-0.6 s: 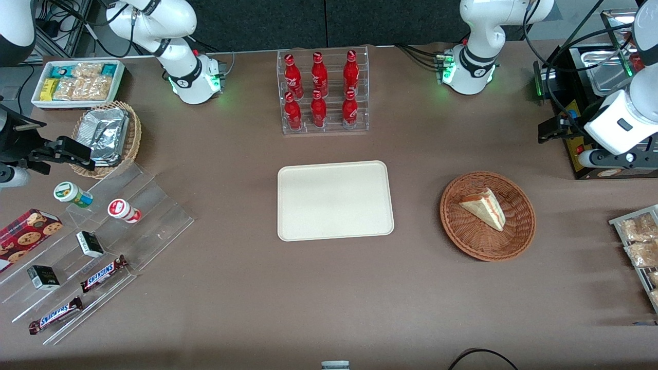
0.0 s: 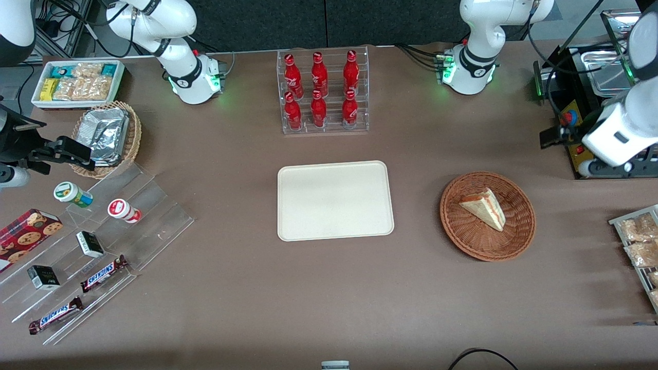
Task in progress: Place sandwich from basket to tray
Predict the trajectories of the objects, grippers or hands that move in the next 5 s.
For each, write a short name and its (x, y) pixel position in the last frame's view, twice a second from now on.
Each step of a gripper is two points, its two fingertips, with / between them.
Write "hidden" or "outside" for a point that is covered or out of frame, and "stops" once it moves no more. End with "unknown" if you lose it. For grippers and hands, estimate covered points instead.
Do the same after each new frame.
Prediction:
triangular sandwich: (485, 209) (485, 209) (485, 209) (485, 209) (485, 209) (485, 209) (485, 209) (471, 205) (438, 196) (398, 189) (347, 188)
gripper: (544, 146)/(586, 145) (529, 189)/(563, 183) (504, 201)/(528, 186) (491, 207)/(510, 189) (481, 208)/(501, 191) (479, 209)/(498, 191) (480, 207)/(492, 194) (485, 202)/(489, 197) (465, 183)/(470, 180) (393, 167)/(398, 165) (339, 168)/(343, 167)

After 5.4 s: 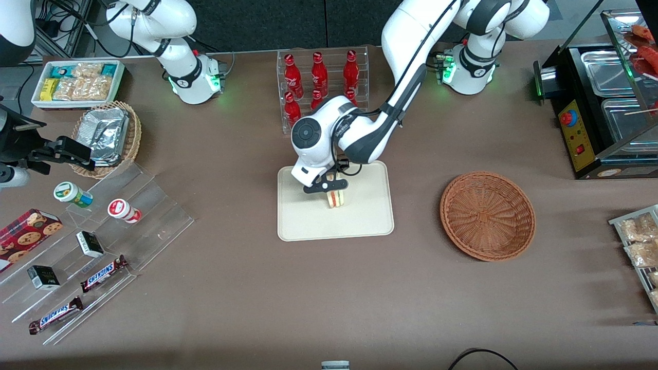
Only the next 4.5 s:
gripper: (330, 175)/(335, 174) (334, 181)/(339, 180) (332, 180)/(340, 180) (319, 179)/(346, 177) (351, 169)/(383, 161) (422, 159)/(459, 147) (498, 148)/(540, 139) (538, 136)/(580, 130) (552, 118)/(594, 116) (554, 117)/(597, 115)

